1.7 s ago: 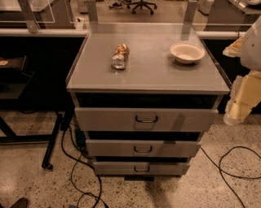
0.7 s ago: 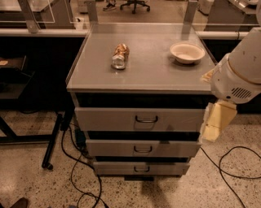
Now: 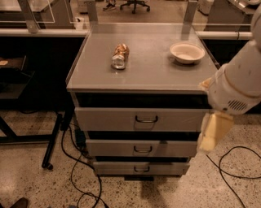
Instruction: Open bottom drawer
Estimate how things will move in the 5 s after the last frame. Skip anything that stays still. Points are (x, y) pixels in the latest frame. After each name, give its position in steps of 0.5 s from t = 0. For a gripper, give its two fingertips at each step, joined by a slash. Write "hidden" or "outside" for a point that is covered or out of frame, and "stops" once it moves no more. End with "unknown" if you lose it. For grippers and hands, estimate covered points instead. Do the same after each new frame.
robot gripper with yellow fingers: (203, 152)/(199, 85) (188, 171)/(183, 111) (179, 183)/(175, 125) (172, 190)/(170, 137) (163, 198)/(166, 151) (161, 201)/(164, 154) (157, 206)/(161, 161) (152, 206)/(157, 171) (154, 206)/(160, 176) (155, 206)/(163, 179) (152, 206)/(160, 178)

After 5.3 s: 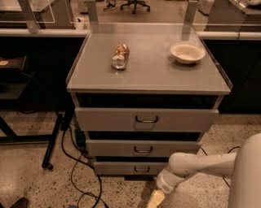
grey drawer with black handle: (141, 168) (141, 168) (141, 168) (141, 168) (141, 168) (141, 168) (141, 168) (141, 168) (141, 170) (141, 172) (141, 175)
robot gripper with yellow fingers: (149, 206)/(157, 177) (148, 205)/(156, 174) (149, 202)/(157, 174) (152, 198)/(160, 173) (151, 196)/(159, 172) (148, 191)/(156, 169) (145, 183)/(152, 163) (143, 183)/(149, 165) (144, 187)/(150, 168) (146, 193)/(152, 171) (147, 199)/(155, 175)

